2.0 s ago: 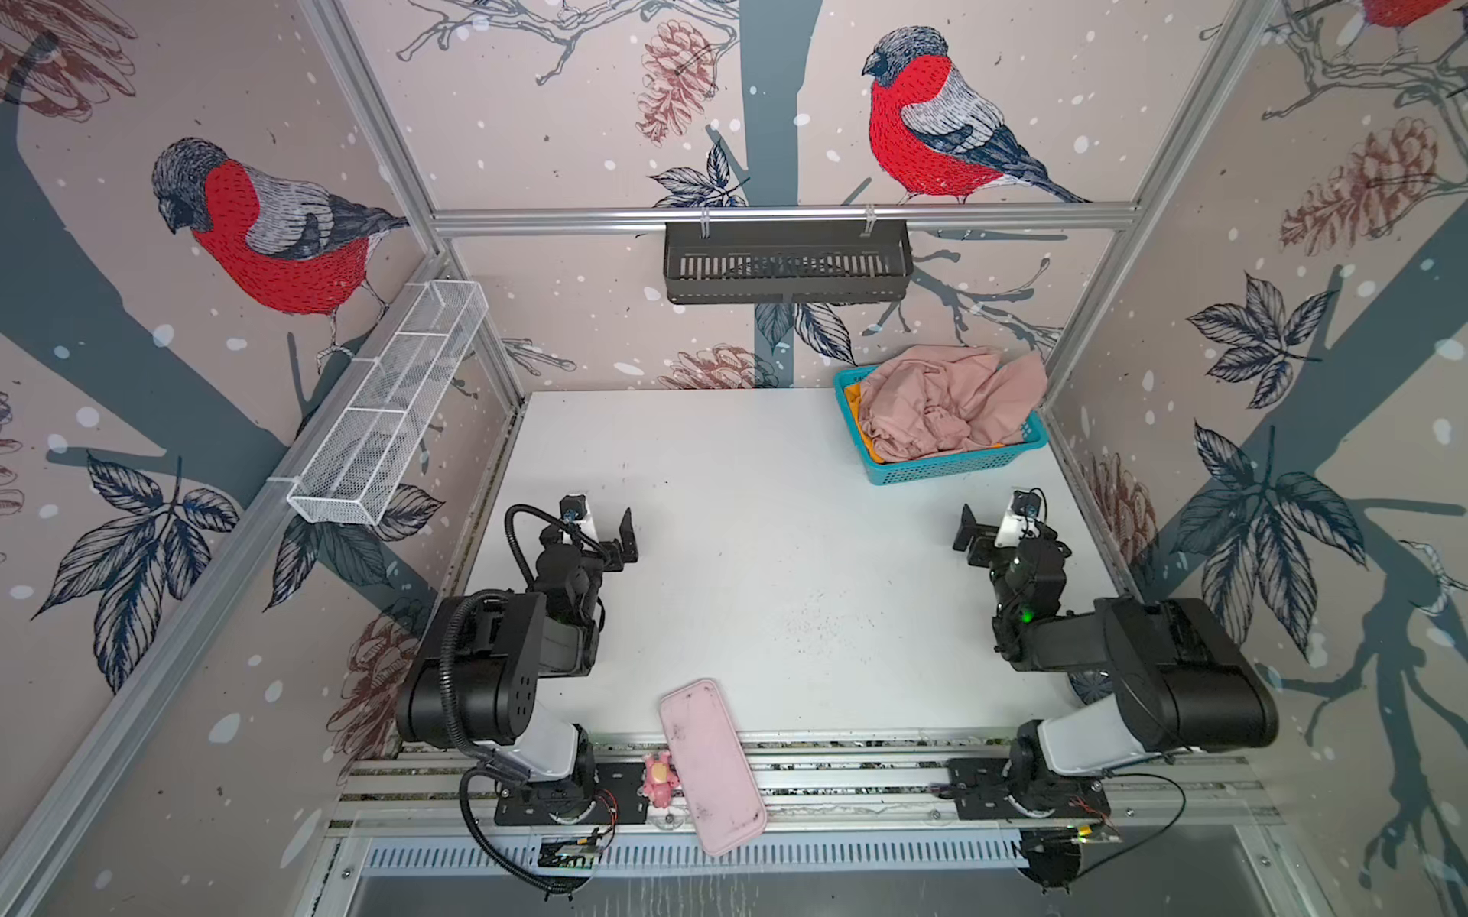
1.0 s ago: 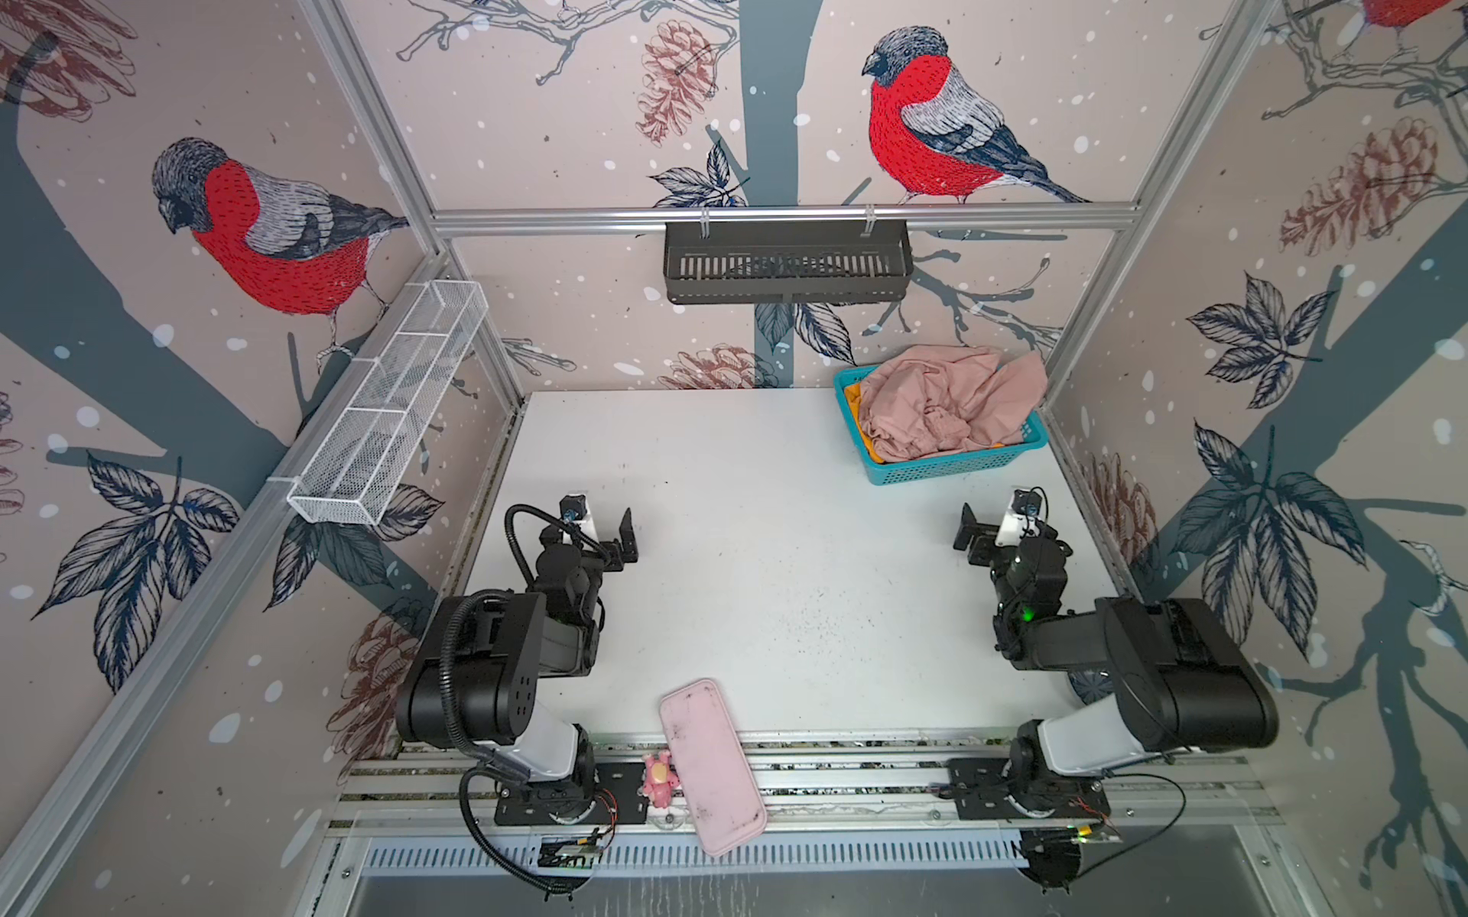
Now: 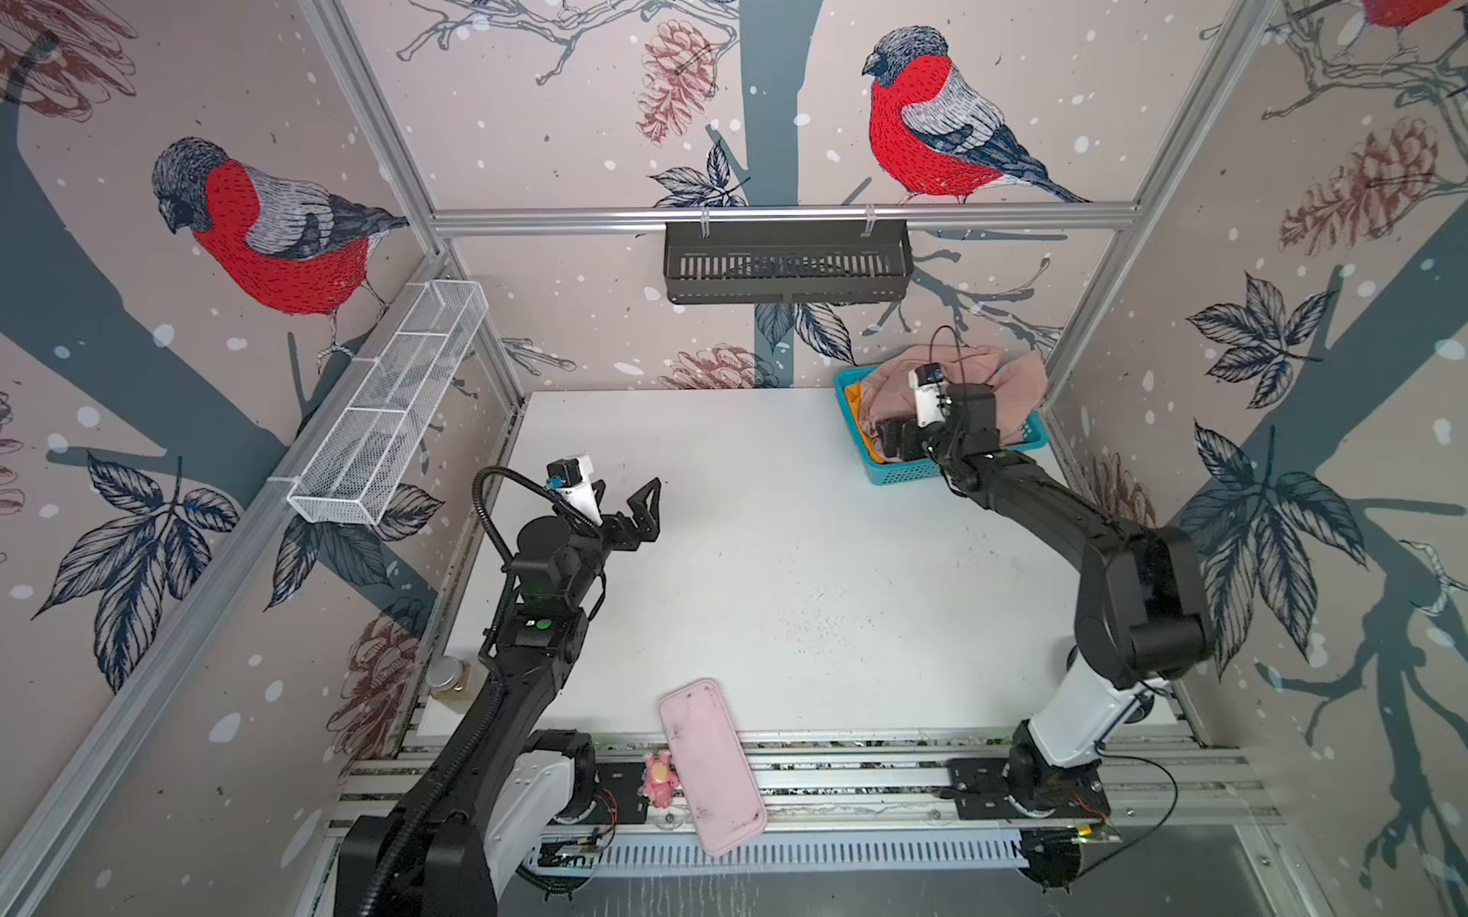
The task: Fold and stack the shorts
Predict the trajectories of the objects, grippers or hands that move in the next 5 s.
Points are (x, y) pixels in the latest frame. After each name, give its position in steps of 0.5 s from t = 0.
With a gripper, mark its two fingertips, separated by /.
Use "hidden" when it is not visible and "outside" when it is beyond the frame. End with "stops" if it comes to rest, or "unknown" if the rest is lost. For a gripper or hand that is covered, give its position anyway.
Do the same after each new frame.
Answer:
pink shorts: (947, 401) (947, 401) (934, 397) (849, 397) (770, 441) (733, 503) (731, 506) (733, 501) (728, 501) (699, 520) (687, 529)
robot's left gripper: (604, 482)/(656, 481) (606, 501)/(656, 497) (618, 494)/(667, 494) (677, 479)/(724, 498) (687, 475)/(734, 506) (639, 491)/(698, 501) (706, 519)/(754, 539) (784, 495)/(825, 527) (760, 490)/(762, 491) (696, 469)/(703, 470) (678, 469)/(723, 477)
robot's right gripper: (879, 423)/(921, 415) (884, 416)/(891, 414) (923, 333)/(925, 332) (862, 274)/(863, 274) (743, 315)/(744, 314) (664, 436)/(681, 417) (834, 402)/(873, 375) (931, 443)/(987, 430) (935, 438)/(991, 423) (885, 467)/(925, 440) (895, 481)/(932, 453)

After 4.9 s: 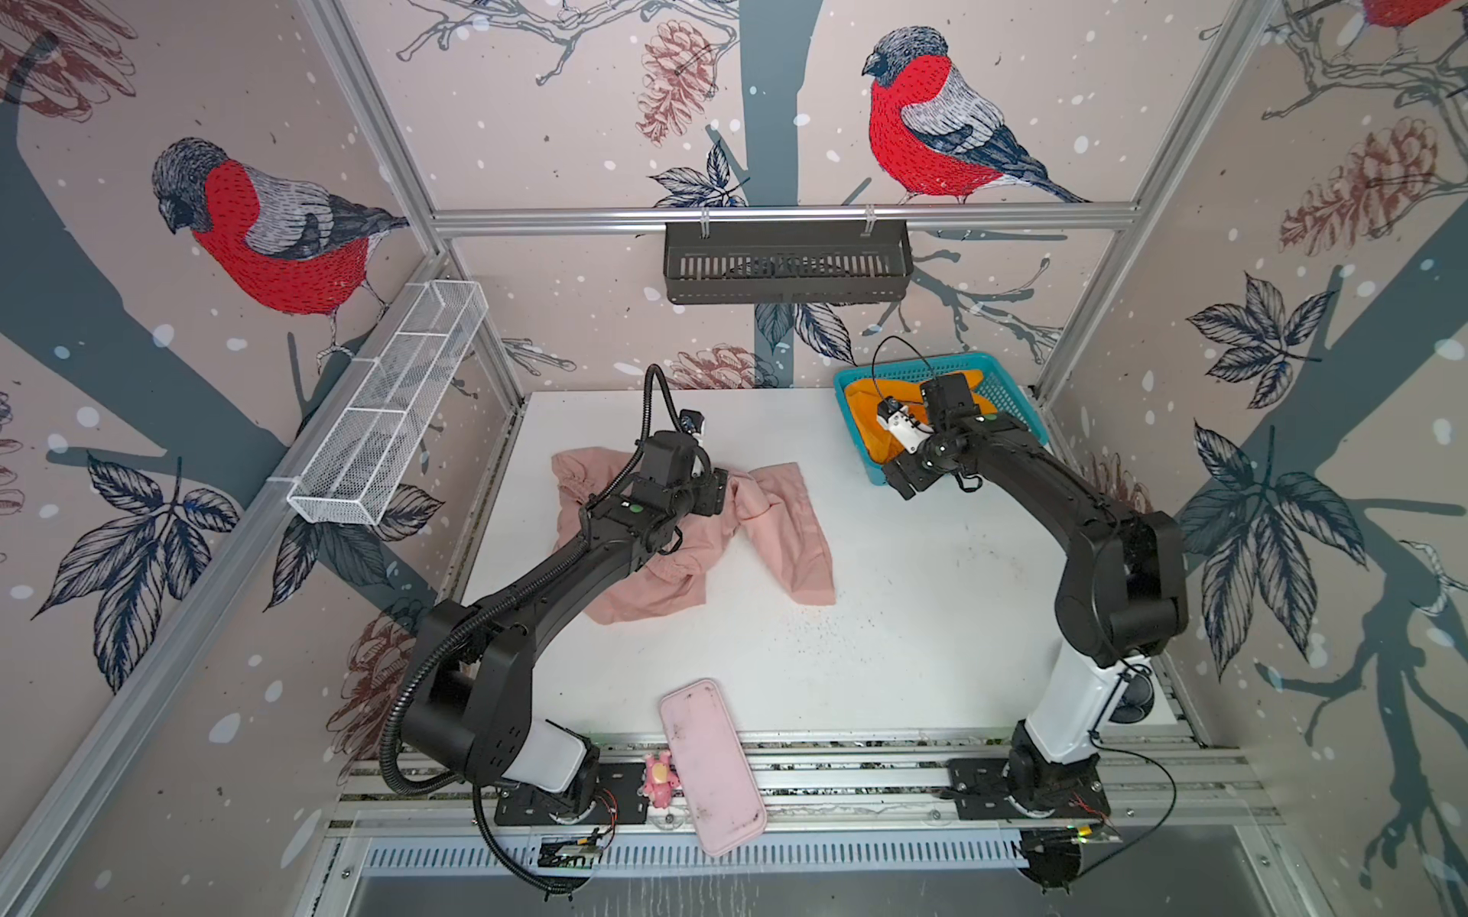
teal plastic basket: (943, 417) (943, 417) (957, 429) (1001, 444) (1037, 454) stops
orange shorts: (927, 415) (927, 415) (938, 424) (985, 438) (1024, 448) stops
robot's left gripper: (679, 467)/(721, 475) (675, 478)/(722, 486) (671, 480)/(719, 488) (669, 485)/(717, 493) (664, 490)/(714, 496) (644, 500)/(701, 501) (587, 509)/(644, 493) (534, 490)/(591, 462) (519, 504)/(577, 475) (516, 517)/(575, 489) (530, 513)/(587, 489)
robot's right gripper: (891, 478)/(929, 450) (893, 475)/(928, 448) (886, 476)/(906, 461) (902, 463)/(909, 459) (945, 420)/(950, 418) (946, 398)/(959, 396) (906, 401)/(944, 391) (690, 603)/(702, 574) (657, 592)/(668, 568) (668, 564)/(673, 554) (681, 521)/(681, 521)

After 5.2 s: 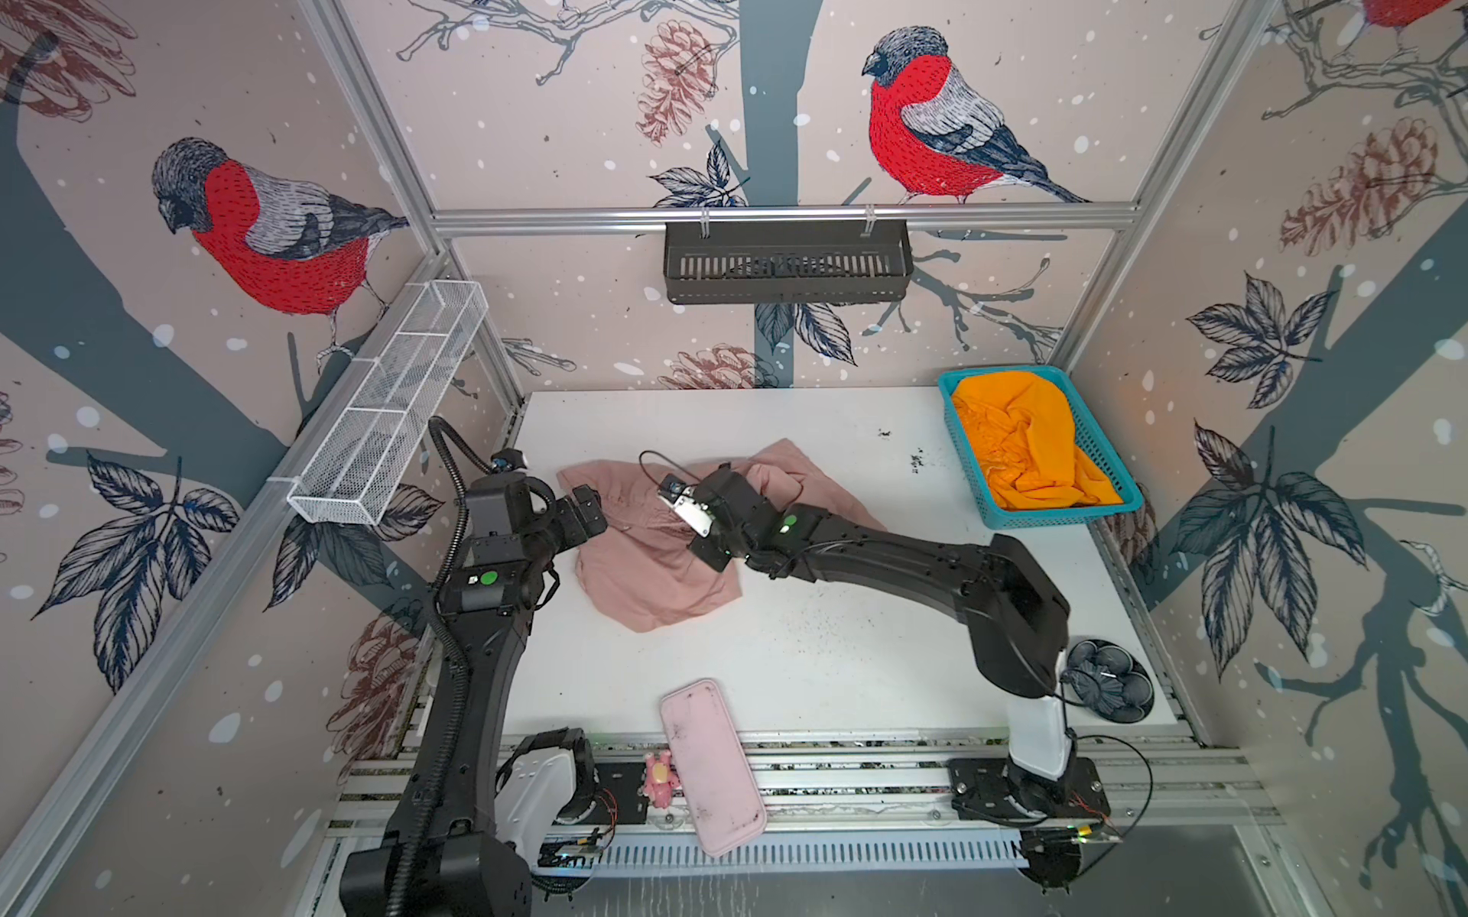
pink shorts: (700, 530) (721, 561) (735, 553) (746, 546) (748, 545) (753, 541) (768, 539) stops
robot's left gripper: (541, 518)/(597, 495) (595, 533)/(644, 515) (607, 556)/(660, 545) (596, 555)/(650, 553) (607, 541)/(658, 549) (635, 530)/(648, 533) (643, 482)/(644, 482) (657, 508)/(700, 530) (675, 515)/(710, 542) (678, 488)/(712, 516) (689, 494)/(704, 507)
robot's right gripper: (697, 519)/(697, 519) (756, 477)/(756, 477) (769, 457)/(769, 457) (768, 445)/(768, 445) (768, 448)/(768, 448) (767, 451)/(767, 451) (798, 435)/(798, 435) (798, 442)/(798, 442) (796, 446)/(796, 446) stops

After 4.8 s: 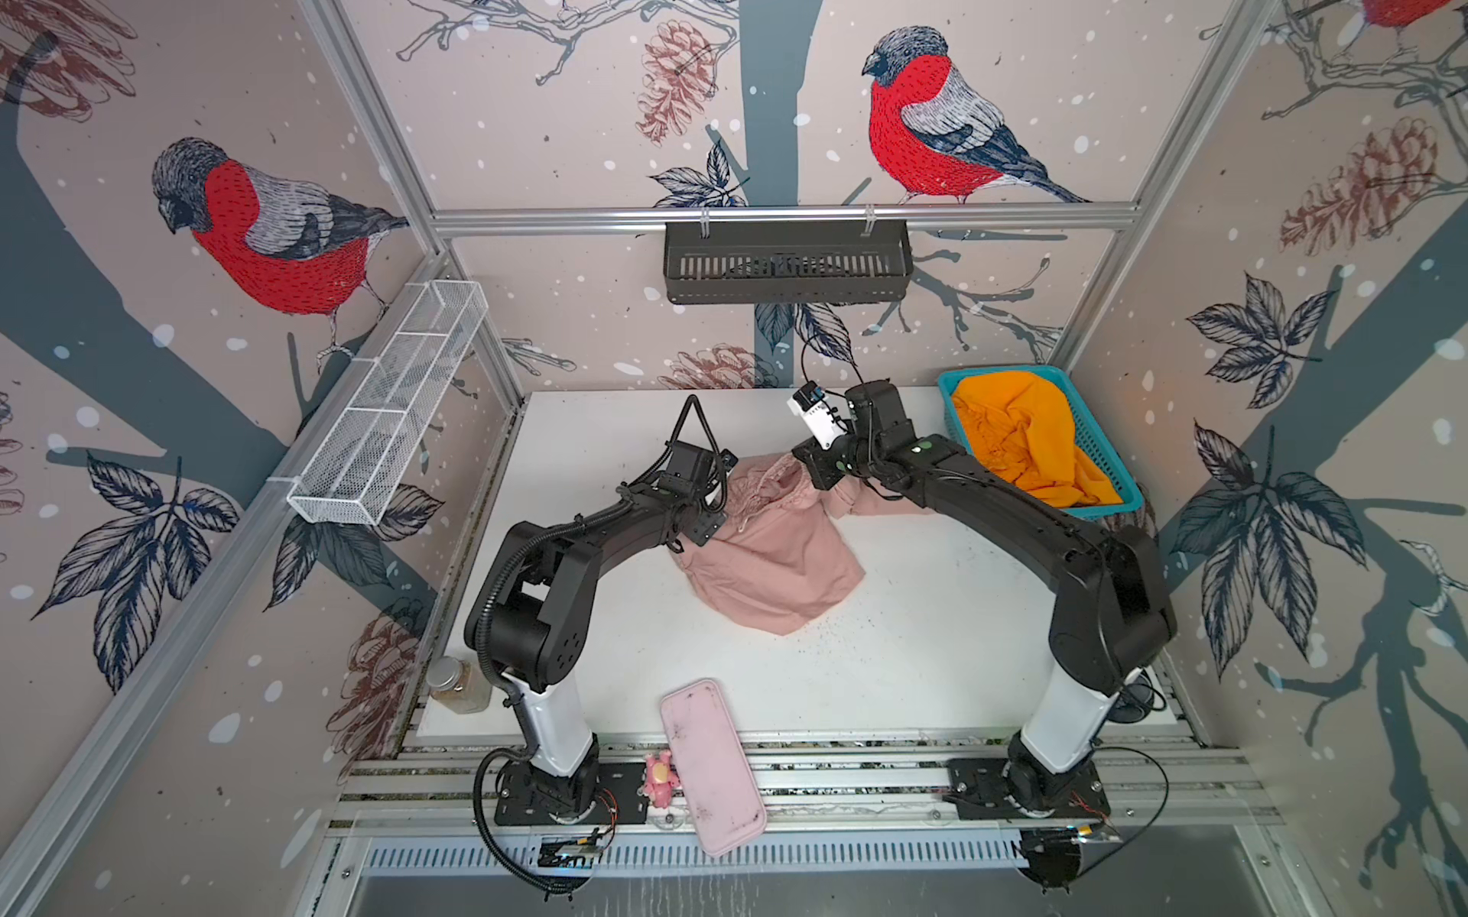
pink shorts: (780, 536) (778, 536) (781, 475) (782, 417) (771, 484) (768, 520) (760, 526) stops
robot's left gripper: (677, 490)/(708, 519) (696, 491)/(699, 493) (717, 410)/(721, 412) (685, 346)/(689, 348) (637, 354)/(642, 357) (673, 415)/(677, 415) (678, 395)/(682, 395) (649, 380)/(697, 385) (669, 523)/(718, 520) (601, 502)/(658, 493) (588, 518)/(648, 510)
robot's right gripper: (795, 452)/(795, 452) (805, 450)/(805, 450) (851, 389)/(851, 389) (916, 335)/(916, 335) (940, 360)/(940, 360) (867, 387)/(867, 387) (839, 383)/(839, 383) (825, 380)/(853, 370) (851, 534)/(882, 528) (720, 609)/(737, 579) (696, 608)/(707, 585)

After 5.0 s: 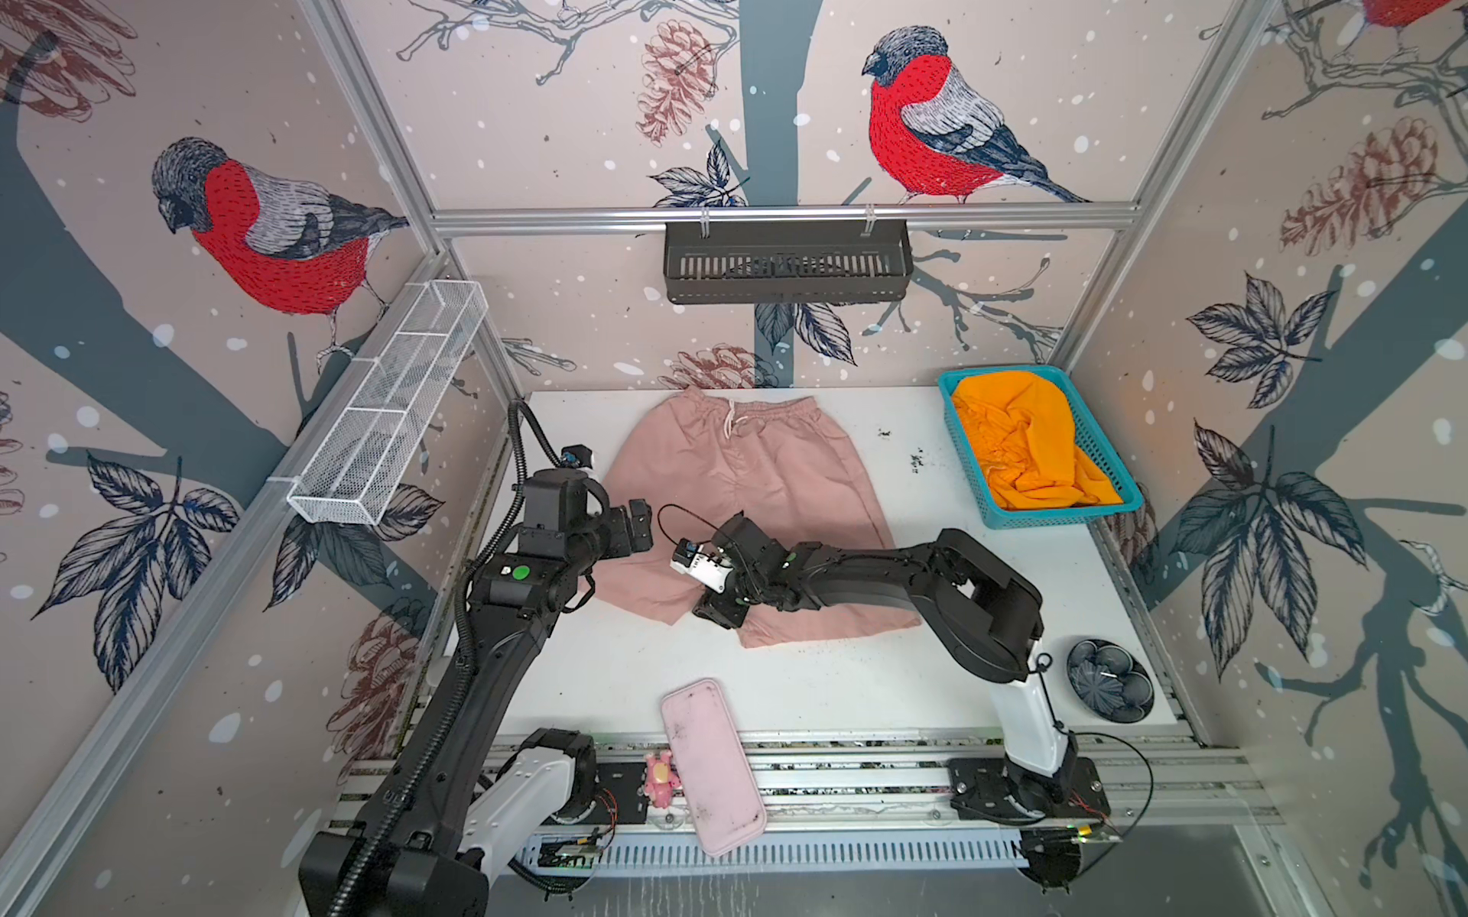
pink shorts: (752, 523) (754, 527) (753, 534) (750, 541) (731, 545) (745, 532) (744, 532) (739, 518) (734, 505) stops
robot's left gripper: (588, 518)/(648, 510) (586, 520)/(645, 512) (585, 525)/(642, 515) (589, 527)/(645, 517) (557, 544)/(611, 520) (631, 523)/(679, 510) (729, 504)/(770, 510) (740, 479)/(780, 481) (711, 473)/(755, 467) (645, 545)/(695, 534) (696, 587)/(743, 582)
robot's right gripper: (696, 608)/(707, 585) (693, 577)/(693, 577) (695, 578)/(702, 574) (715, 647)/(737, 629) (675, 639)/(693, 628) (735, 605)/(759, 589) (795, 617)/(821, 599) (839, 606)/(870, 598) (831, 585)/(866, 577) (841, 562)/(879, 559) (828, 548)/(864, 546)

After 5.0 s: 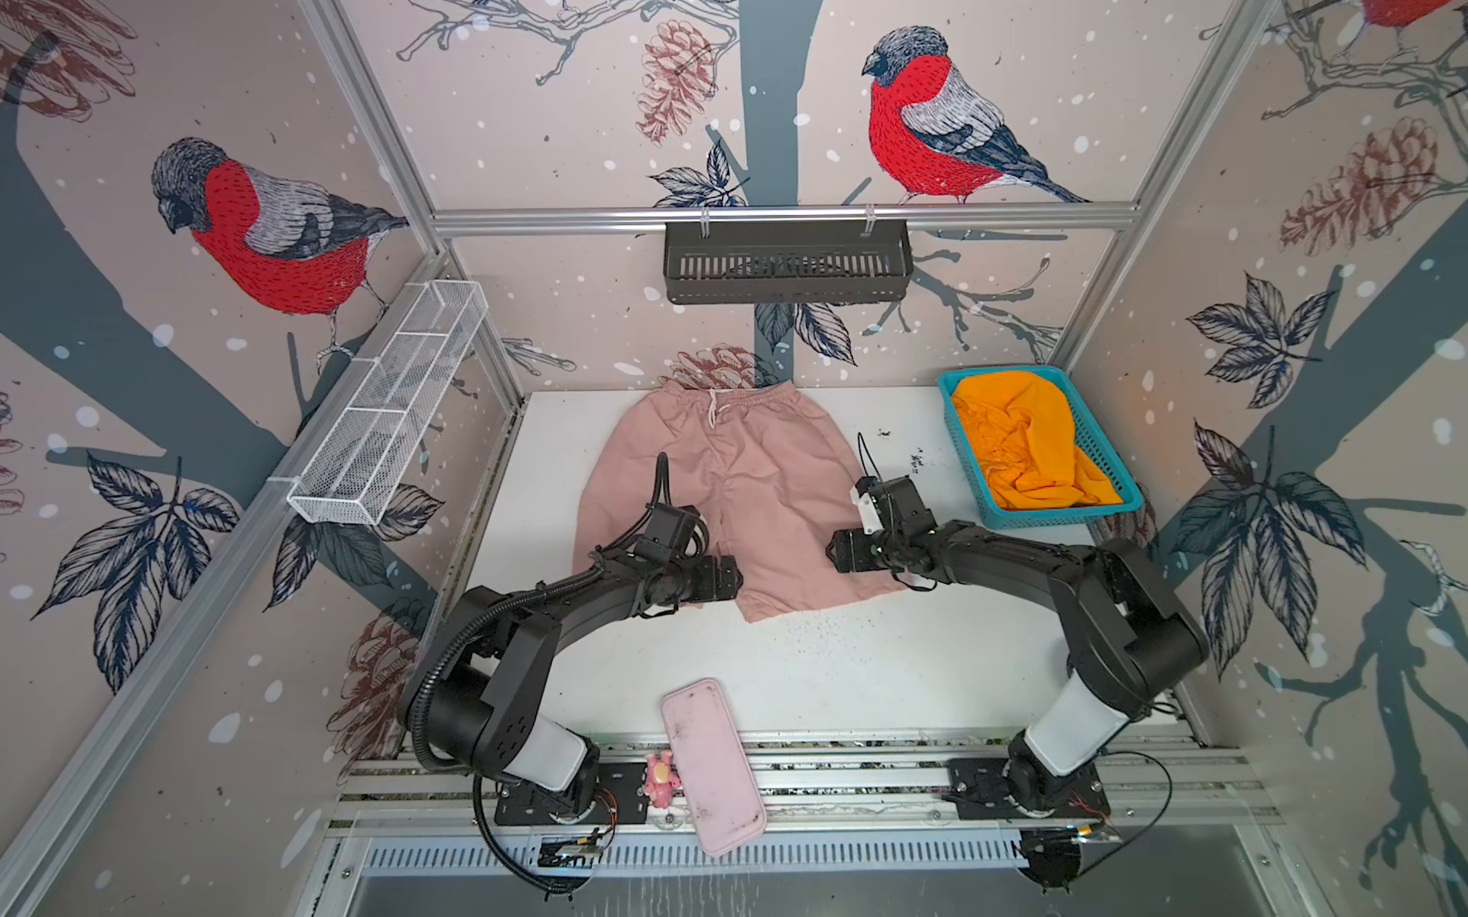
pink shorts: (736, 500) (763, 505) (774, 507) (775, 507) (775, 507) (778, 508) (787, 518) (791, 525) (787, 520) (762, 516) (759, 512)
robot's left gripper: (695, 587)/(743, 582) (803, 574)/(851, 578) (659, 461)/(715, 454) (644, 449)/(698, 443) (657, 428)/(709, 426) (629, 446)/(684, 441) (671, 443)/(720, 446) (754, 442)/(792, 456) (730, 445)/(770, 453) (695, 442)/(738, 442) (682, 449)/(726, 449)
robot's right gripper: (828, 548)/(864, 546) (811, 501)/(845, 497) (760, 576)/(794, 555) (772, 627)/(807, 603) (796, 609)/(834, 595) (773, 609)/(780, 606) (831, 604)/(832, 604) (835, 608)/(864, 604) (827, 602)/(850, 600) (790, 600)/(821, 590) (838, 585)/(843, 584)

